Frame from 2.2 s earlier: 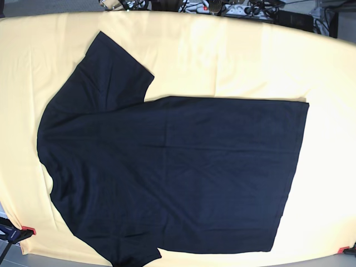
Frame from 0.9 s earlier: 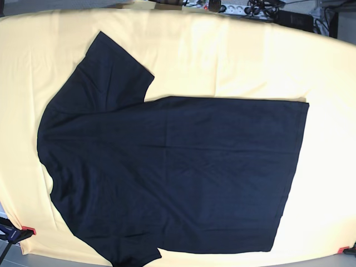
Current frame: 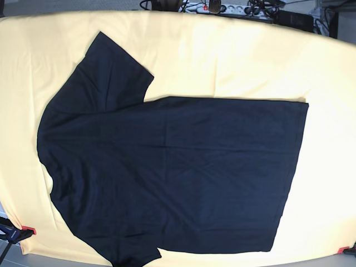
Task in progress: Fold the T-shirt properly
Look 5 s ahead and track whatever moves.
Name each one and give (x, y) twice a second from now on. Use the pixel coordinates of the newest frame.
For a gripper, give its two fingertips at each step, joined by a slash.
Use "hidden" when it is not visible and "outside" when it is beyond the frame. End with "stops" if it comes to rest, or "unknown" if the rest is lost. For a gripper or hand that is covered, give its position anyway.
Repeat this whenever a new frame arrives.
robot's left gripper: outside outside (268, 25)/(268, 25) (275, 64)/(275, 63) (292, 99)/(291, 96) (296, 118)/(292, 98) (286, 127)/(285, 108) (284, 112)/(284, 111) (281, 113)/(281, 111) stops
robot's right gripper: outside outside (93, 7)/(92, 7) (99, 64)/(99, 64) (82, 81)/(81, 82) (85, 79)/(84, 80) (85, 79)/(84, 80) (85, 79)/(84, 80) (86, 79)/(78, 84) (95, 79)/(81, 89) (89, 87)/(75, 97)

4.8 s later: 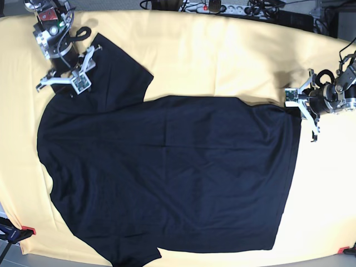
dark navy T-shirt: (160, 165) (159, 164) (158, 156) (156, 139) (155, 126) (154, 113) (154, 120) (155, 132) (154, 138) (153, 142) (152, 145)
robot's left gripper: (280, 113)/(280, 111) (280, 113)/(280, 111) (279, 100)/(279, 98) (280, 64)/(280, 62) (277, 45)/(278, 44) (290, 43)/(291, 41) (297, 48)/(298, 46) (276, 92)/(277, 90) (275, 129)/(275, 127) (271, 137)/(270, 136) (265, 143)/(264, 142)
robot's right gripper: (93, 81)/(79, 91) (82, 90)/(82, 91) (67, 88)/(66, 89) (69, 56)/(68, 57) (63, 17)/(62, 18) (58, 21)/(57, 21) (59, 53)/(58, 54) (58, 89)/(57, 90) (56, 113)/(55, 113) (64, 124)/(63, 125) (68, 137)/(67, 138)

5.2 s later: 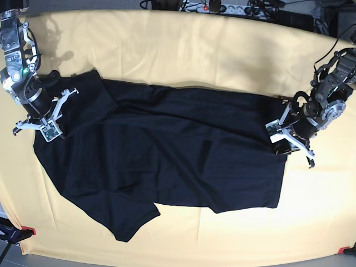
dark navy T-shirt: (152, 146) (152, 147) (152, 147) (152, 147) (152, 147) (152, 147) (152, 147) (152, 148) (152, 148) (152, 144) (150, 122)
robot's left gripper: (269, 154)/(268, 153) (270, 148)/(264, 128) (268, 103)/(270, 83) (272, 112)/(272, 93) (276, 118)/(277, 98) (276, 131)/(275, 111) (277, 123)/(277, 121) (278, 123)/(278, 121) (278, 123)/(278, 121) (277, 107)/(277, 106) (281, 68)/(281, 67)
robot's right gripper: (67, 138)/(66, 138) (81, 124)/(64, 137) (90, 76)/(76, 93) (90, 76)/(76, 92) (90, 76)/(75, 93) (90, 77)/(76, 93) (85, 80)/(71, 96) (79, 76)/(65, 92) (67, 94)/(66, 95) (60, 92)/(58, 94) (53, 65)/(51, 67)

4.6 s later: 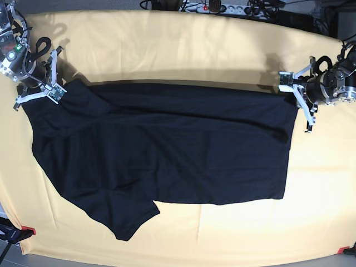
dark navy T-shirt: (152, 143) (150, 117) (147, 103) (144, 90) (144, 85) stops
robot's left gripper: (279, 102)/(279, 100) (280, 67)/(280, 65) (273, 59)/(274, 58) (283, 38)/(284, 36) (280, 42)/(283, 24) (282, 44)/(286, 23) (290, 63)/(290, 62) (293, 134)/(293, 133) (299, 164)/(298, 164) (305, 157)/(305, 157) (299, 148)/(285, 150)
robot's right gripper: (57, 91)/(55, 93) (52, 58)/(50, 60) (44, 35)/(42, 36) (48, 22)/(46, 24) (54, 15)/(38, 31) (50, 15)/(33, 33) (10, 52)/(10, 52) (22, 102)/(22, 102) (23, 119)/(22, 119) stops

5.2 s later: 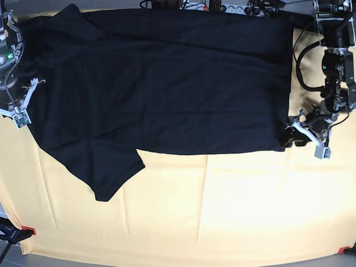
dark navy T-shirt: (144, 83) (144, 83) (144, 83) (144, 83) (144, 83) (145, 86) (147, 99) (148, 111) (149, 123) (146, 117) (143, 107)
robot's left gripper: (293, 147)/(279, 147) (272, 150)/(257, 149) (267, 150)/(265, 150) (269, 152)/(268, 152) (269, 152)/(268, 152) (265, 152)/(264, 152) (268, 177)/(267, 177) (272, 187)/(271, 186) (271, 205)/(270, 204) (268, 181)/(267, 180) (275, 153)/(275, 152)
robot's right gripper: (23, 121)/(22, 121) (23, 121)/(22, 121) (23, 123)/(22, 123) (38, 162)/(25, 164) (50, 153)/(42, 150) (53, 147)/(52, 147) (46, 163)/(45, 162) (40, 180)/(39, 180) (40, 190)/(38, 190) (40, 182)/(39, 182) (36, 151)/(35, 151)

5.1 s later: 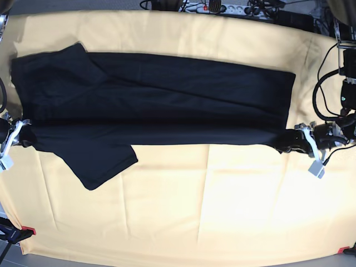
dark navy T-shirt: (142, 105) (142, 102) (141, 99) (141, 97) (141, 97) (141, 97) (141, 97) (141, 97) (142, 97) (142, 96) (143, 95)
robot's left gripper: (273, 149)/(273, 148) (274, 138)/(273, 137) (276, 135)/(268, 130) stops
robot's right gripper: (36, 145)/(34, 146) (37, 122)/(36, 122) (45, 121)/(34, 126) (73, 145)/(61, 150) (66, 153)/(52, 154) (72, 152)/(60, 152) (78, 161)/(74, 161) (81, 160)/(71, 162) (88, 150)/(73, 153) (88, 157)/(87, 157) (92, 129)/(91, 130)

